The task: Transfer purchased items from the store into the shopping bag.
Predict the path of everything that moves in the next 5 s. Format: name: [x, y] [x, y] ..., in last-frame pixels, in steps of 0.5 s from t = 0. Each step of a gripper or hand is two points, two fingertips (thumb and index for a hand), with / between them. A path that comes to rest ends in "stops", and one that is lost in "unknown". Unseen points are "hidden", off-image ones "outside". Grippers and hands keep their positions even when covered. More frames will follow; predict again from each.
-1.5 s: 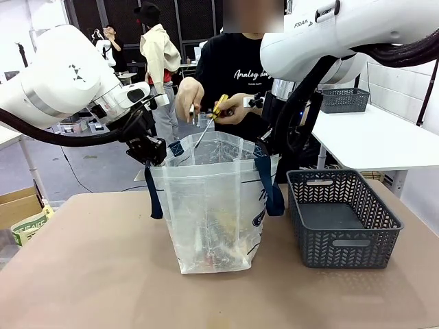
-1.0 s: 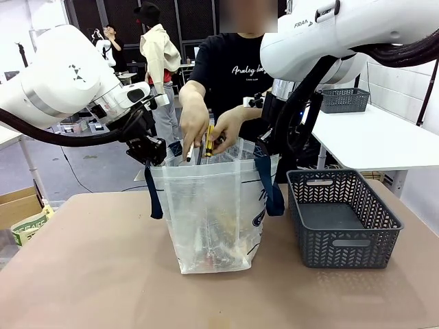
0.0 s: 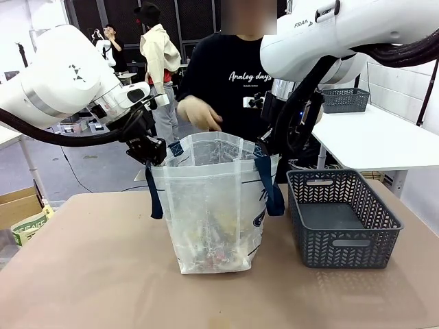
dark gray plastic basket: [342, 219] [342, 219] [342, 219] [342, 219] [342, 219] [344, 200] [349, 169] [353, 137] [369, 126] [383, 128] [391, 128]
hand on the left: [222, 120]/[220, 130] [220, 136]/[217, 146] [219, 152]/[214, 163] [217, 165]/[210, 176] [210, 167]/[203, 177] [231, 158]/[227, 168] [270, 144]/[271, 152] [309, 129]/[314, 137] [347, 123]/[355, 129] [367, 121]/[376, 128] [374, 119]/[384, 125]
hand on the right: [307, 121]/[309, 130] [306, 140]/[309, 150] [305, 160]/[309, 170] [305, 175]/[311, 185] [308, 171]/[317, 183] [310, 157]/[320, 168] [310, 137]/[320, 146] [311, 118]/[320, 124] [324, 110]/[334, 116] [335, 111]/[346, 114] [340, 110]/[350, 112]
robot's left gripper: [167, 175]/[166, 175] [167, 175]/[166, 175] [167, 175]/[166, 175] [167, 175]/[166, 175] [167, 175]/[166, 175] [167, 175]/[166, 175] [172, 174]/[172, 174] [190, 171]/[189, 171] [199, 172]/[199, 172] stops
robot's right gripper: [271, 170]/[271, 170] [271, 170]/[271, 170] [271, 170]/[271, 170] [271, 170]/[271, 170] [271, 170]/[271, 170] [271, 170]/[271, 170] [267, 170]/[267, 170] [252, 169]/[252, 169] [235, 170]/[235, 170] [234, 170]/[234, 170] [233, 177]/[233, 177]

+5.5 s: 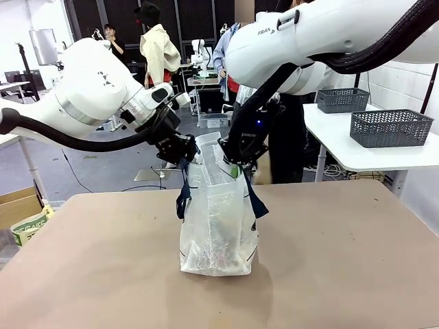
dark gray plastic basket: [343, 100] [343, 100] [343, 100] [343, 100] [345, 101] [353, 107] [362, 113] stops
hand on the left: [256, 183]/[261, 193] [265, 187]/[270, 196] [269, 188]/[275, 196] [273, 188]/[279, 197] [276, 188]/[282, 197] [272, 188]/[278, 196] [268, 187]/[274, 195] [265, 187]/[271, 195] stops
hand on the right: outside outside outside outside [334, 94]/[335, 102] [342, 100]/[343, 107] [351, 106]/[350, 113] [340, 103]/[341, 109] [331, 101]/[333, 106] outside outside
robot's left gripper: [199, 172]/[199, 172] [207, 170]/[207, 170] [212, 169]/[212, 169] [212, 172]/[212, 172] [217, 166]/[210, 169] [217, 159]/[201, 166] [219, 158]/[201, 168] [228, 167]/[210, 176] [235, 166]/[216, 175] [240, 165]/[219, 174] [240, 161]/[218, 170]
robot's right gripper: [235, 177]/[234, 177] [228, 176]/[228, 176] [226, 175]/[226, 175] [226, 175]/[226, 175] [225, 172]/[225, 172] [224, 174]/[224, 173] [225, 174]/[225, 174] [224, 174]/[224, 174] [222, 176]/[222, 176] stops

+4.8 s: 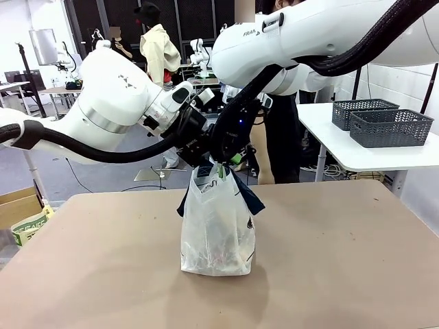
translucent shopping bag with blue handles: [218, 215] [218, 215] [218, 216] [219, 218] [219, 216] [218, 215] [218, 214] [218, 214] [218, 213] [218, 213] [211, 209]
hand on the left: [259, 188]/[265, 196] [267, 188]/[272, 196] [263, 188]/[268, 197] [263, 188]/[268, 197] [263, 188]/[268, 197] [256, 180]/[260, 189] [248, 171]/[252, 182] stops
robot's left gripper: [240, 162]/[218, 171] [241, 165]/[219, 174] [240, 179]/[223, 184] [234, 181]/[227, 183] [227, 180]/[226, 180] [223, 178]/[222, 178] stops
robot's right gripper: [222, 177]/[221, 177] [221, 178]/[221, 178] [222, 178]/[222, 178] [224, 175]/[223, 175] [224, 173]/[224, 173] [221, 171]/[221, 171] [226, 166]/[217, 164] [247, 156]/[223, 146] [269, 149]/[246, 142] [288, 147]/[274, 151] [288, 150]/[275, 153]

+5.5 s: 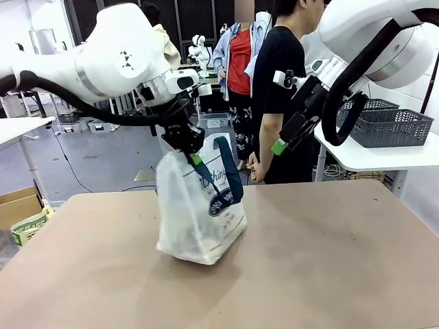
translucent shopping bag with blue handles: [200, 202] [151, 190] [110, 181] [82, 185] [75, 193] [76, 196] [68, 196] [63, 198] [60, 204] stops
robot's left gripper: [198, 164]/[197, 164] [158, 148]/[157, 148] [110, 134]/[109, 134] [71, 137]/[70, 137] [68, 146]/[67, 145] [74, 150]/[73, 150] [66, 149]/[66, 149] [56, 156]/[56, 155] [54, 168]/[54, 168] stops

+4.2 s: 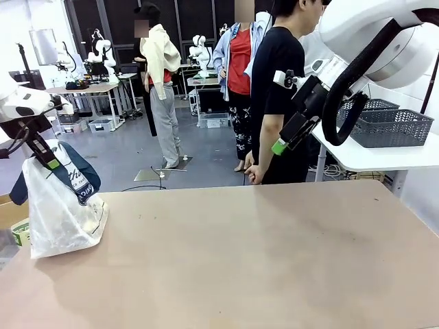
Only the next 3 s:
robot's left gripper: [55, 167]/[55, 166] [55, 167]/[55, 166] [57, 168]/[52, 162] [56, 162]/[46, 149] [53, 152]/[42, 136] [75, 146]/[69, 133] [104, 139]/[108, 126]

